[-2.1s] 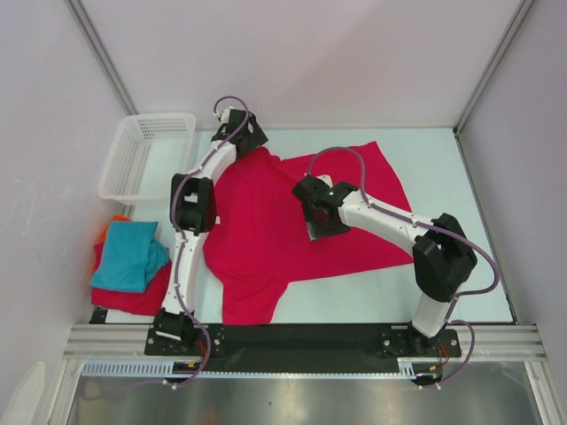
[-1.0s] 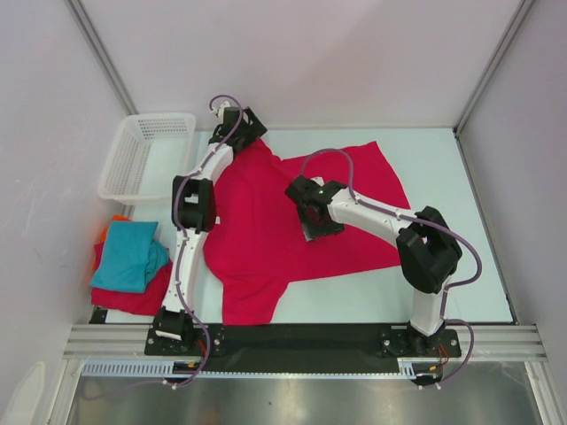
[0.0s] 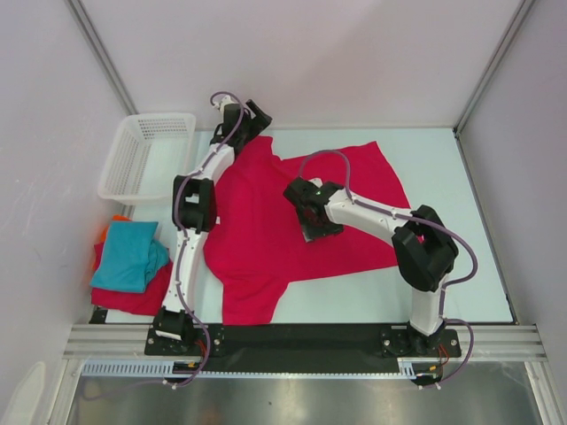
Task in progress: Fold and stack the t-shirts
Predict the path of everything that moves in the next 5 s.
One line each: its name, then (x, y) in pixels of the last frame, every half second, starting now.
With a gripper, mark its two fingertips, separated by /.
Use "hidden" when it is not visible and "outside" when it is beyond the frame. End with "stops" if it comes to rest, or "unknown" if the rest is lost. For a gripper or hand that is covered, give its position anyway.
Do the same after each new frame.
robot's left gripper: (254, 133)/(271, 118) (245, 142)/(270, 132) (235, 248)/(263, 243) (248, 288)/(276, 285) (256, 310)/(286, 313) (274, 315)/(282, 316) (279, 315)/(279, 315) (274, 293)/(274, 293) (263, 284)/(263, 284) (256, 269)/(256, 269) (255, 259)/(255, 259)
robot's right gripper: (316, 239)/(334, 233) (352, 199)/(370, 202) (361, 204)/(379, 210) (367, 207)/(382, 218) (374, 211)/(390, 221) (381, 213)/(397, 224) (393, 222)/(410, 234) (402, 234)/(420, 246) (407, 240)/(425, 253) (410, 247)/(428, 259) (410, 252)/(426, 264)

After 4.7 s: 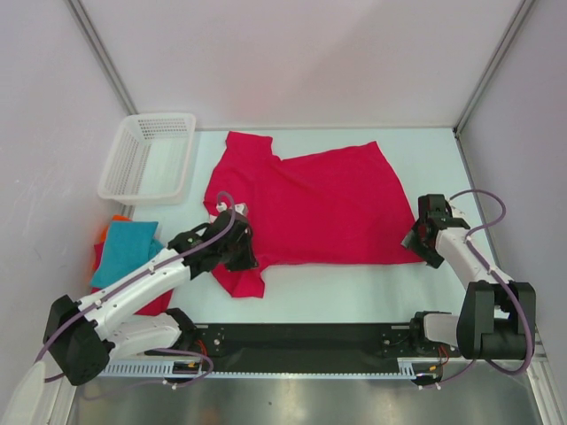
red t-shirt: (301, 212) (300, 210) (300, 209) (299, 208) (299, 206) (299, 205) (299, 204) (299, 201) (298, 197) stops
robot's left gripper: (256, 264)/(256, 264) (254, 259)/(254, 259) (253, 258)/(253, 258) (252, 250)/(252, 250) (257, 238)/(257, 238) (253, 232)/(253, 232) (250, 230)/(250, 230) (248, 229)/(248, 229) (244, 227)/(244, 227) (234, 201)/(234, 201) (233, 203)/(233, 203)
robot's right gripper: (410, 250)/(428, 262) (416, 257)/(419, 260) (418, 252)/(418, 252) (403, 254)/(414, 260) (400, 257)/(411, 263) (399, 259)/(409, 265) (399, 259)/(408, 264) (401, 257)/(401, 257) (408, 242)/(408, 242) (394, 207)/(394, 207) (393, 195)/(393, 195)

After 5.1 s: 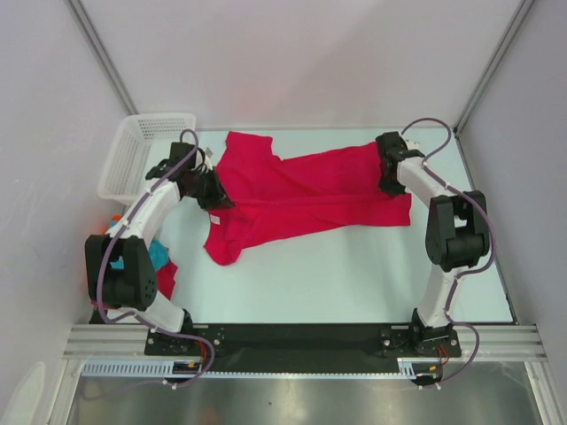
robot's left gripper: (233, 206)/(233, 206) (227, 219)/(227, 219) (228, 243)/(228, 243) (238, 234)/(239, 234) (230, 223)/(231, 222) (220, 232)/(238, 218) (212, 251)/(233, 238) (229, 260)/(248, 250) (236, 252)/(242, 249) (231, 251)/(244, 244) (231, 249)/(243, 243)
robot's right gripper: (394, 194)/(394, 194) (405, 207)/(405, 207) (407, 224)/(407, 224) (397, 206)/(397, 206) (388, 202)/(388, 202) (383, 196)/(392, 198) (378, 204)/(388, 205) stops

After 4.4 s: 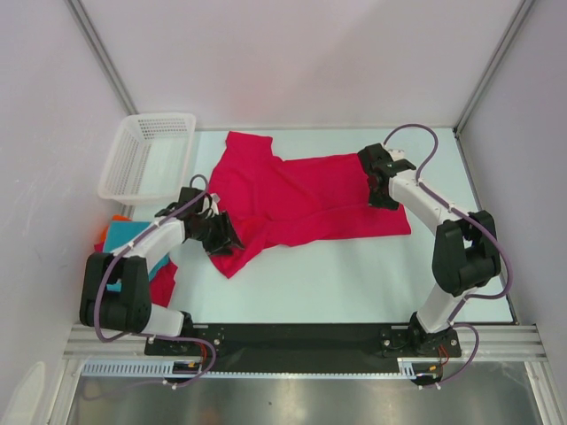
robot's left gripper: (233, 253)/(244, 247) (231, 249)/(244, 243) (236, 249)/(239, 248) (232, 227)/(232, 227) (203, 209)/(203, 209) (190, 224)/(212, 213) (208, 264)/(231, 254) (221, 271)/(244, 261) (221, 274)/(245, 266) (232, 269)/(232, 269) (223, 259)/(223, 259)
robot's right gripper: (381, 206)/(390, 208) (381, 206)/(390, 207) (381, 206)/(390, 208) (381, 206)/(391, 208) (389, 210)/(399, 212) (391, 213)/(402, 214) (397, 215)/(409, 218) (392, 220)/(404, 223) (394, 225)/(406, 228) (400, 226)/(412, 229) (404, 227)/(416, 231)

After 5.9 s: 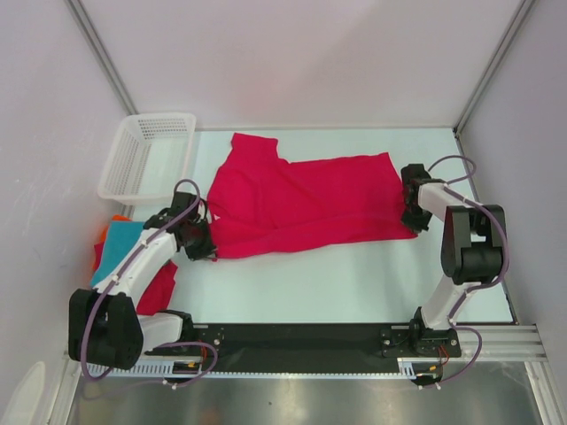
robot's left gripper: (214, 256)/(214, 256) (210, 255)/(210, 255) (207, 256)/(210, 254) (195, 244)/(216, 234) (199, 189)/(223, 176) (208, 182)/(229, 168) (217, 155)/(235, 141) (233, 161)/(249, 147) (238, 154)/(250, 142) (242, 152)/(244, 151) (242, 156)/(242, 156)
robot's right gripper: (417, 232)/(417, 232) (424, 237)/(424, 237) (421, 239)/(425, 241) (418, 216)/(427, 220) (391, 178)/(406, 188) (393, 174)/(407, 184) (402, 158)/(416, 169) (404, 156)/(417, 166) (401, 158)/(413, 167) (402, 164)/(402, 164) (396, 158)/(407, 165)

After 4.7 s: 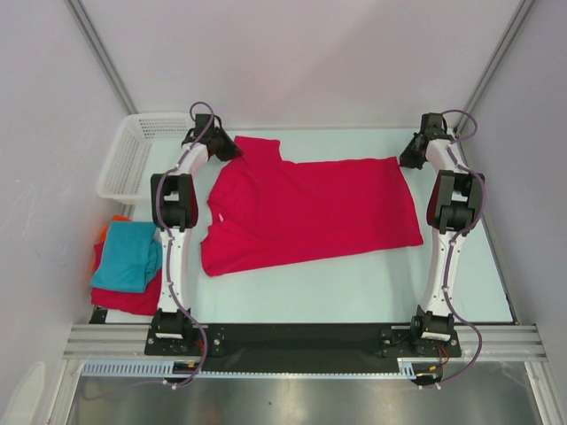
red t-shirt: (303, 208) (303, 209) (303, 209) (304, 209) (305, 208) (307, 214) (307, 219) (306, 224) stops
robot's left gripper: (242, 154)/(243, 153) (240, 155)/(241, 155) (240, 154)/(241, 154) (240, 154)/(240, 154) (234, 144)/(234, 144) (228, 169)/(228, 169) (224, 192)/(224, 192) (223, 199)/(223, 199) (223, 207)/(223, 207) (208, 215)/(233, 203) (220, 186)/(243, 175)
robot's right gripper: (402, 165)/(402, 165) (394, 152)/(405, 161) (392, 155)/(392, 156) (392, 157)/(392, 157) (399, 145)/(399, 145) (399, 168)/(399, 168) (407, 189)/(407, 189) (413, 193)/(413, 193) (413, 203)/(413, 203) (409, 196)/(423, 203) (406, 190)/(421, 197)

